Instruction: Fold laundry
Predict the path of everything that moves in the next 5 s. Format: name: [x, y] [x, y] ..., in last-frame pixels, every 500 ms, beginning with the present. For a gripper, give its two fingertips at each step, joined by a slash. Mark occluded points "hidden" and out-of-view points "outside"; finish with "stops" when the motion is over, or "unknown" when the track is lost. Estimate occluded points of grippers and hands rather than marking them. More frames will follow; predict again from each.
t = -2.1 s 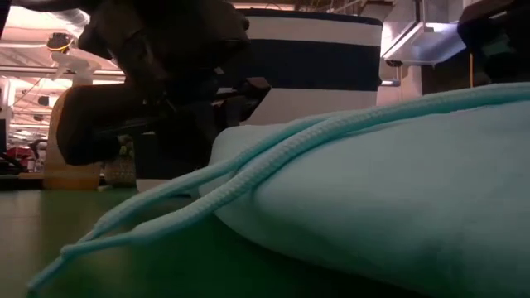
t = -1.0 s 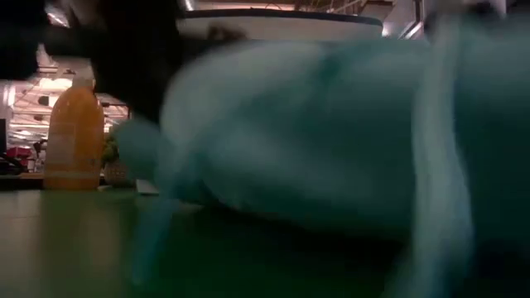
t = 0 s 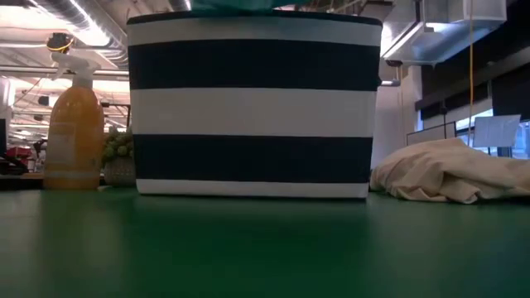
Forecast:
teal garment with drawstrings: [244, 4] [258, 5] [263, 8] hidden hidden hidden hidden hidden hidden hidden hidden
robot's left gripper: outside outside outside [224, 31]/[224, 31] [218, 63]/[217, 64] [216, 34]/[208, 36] outside [239, 73]/[239, 73] [234, 91]/[234, 91] outside outside
robot's right gripper: outside outside [287, 23]/[287, 23] [291, 62]/[291, 62] [299, 88]/[297, 87] [317, 53]/[307, 54] [302, 18]/[296, 21] [291, 89]/[290, 89] [295, 98]/[294, 98] [305, 12]/[303, 14] outside/[335, 16]

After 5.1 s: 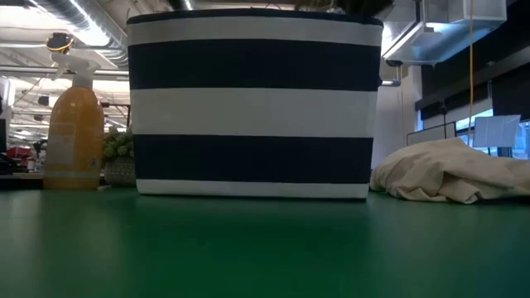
striped fabric basket: [254, 103] [260, 105] [263, 83] [259, 106] [256, 129] [261, 133] [269, 131] stops
robot's left gripper: [181, 1]/outside [178, 56]/[170, 55] [191, 43]/[191, 43] [200, 62]/[200, 62] [204, 100]/[204, 100] [206, 92]/[204, 95] [203, 77]/[201, 82] [199, 42]/[198, 47] outside outside outside
robot's right gripper: [359, 17]/[342, 32] [360, 67]/[356, 69] [342, 56]/[342, 56] [325, 75]/[325, 75] [317, 113]/[317, 113] [309, 93]/[310, 90] [317, 91]/[318, 89] [332, 85]/[332, 82] [343, 38]/[345, 36] outside outside

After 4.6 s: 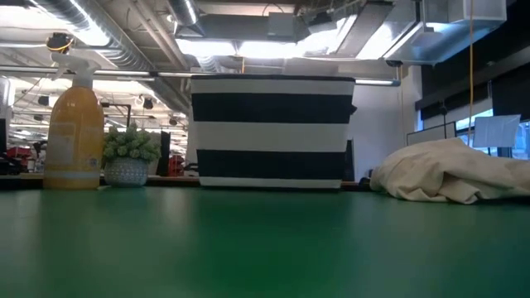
robot's left gripper: outside outside [149, 18]/[149, 18] [137, 49]/[137, 49] [136, 73]/[136, 73] [143, 80]/[143, 80] stops
robot's right gripper: outside outside [438, 13]/[437, 14] [436, 52]/[436, 52] [427, 65]/[427, 65] stops

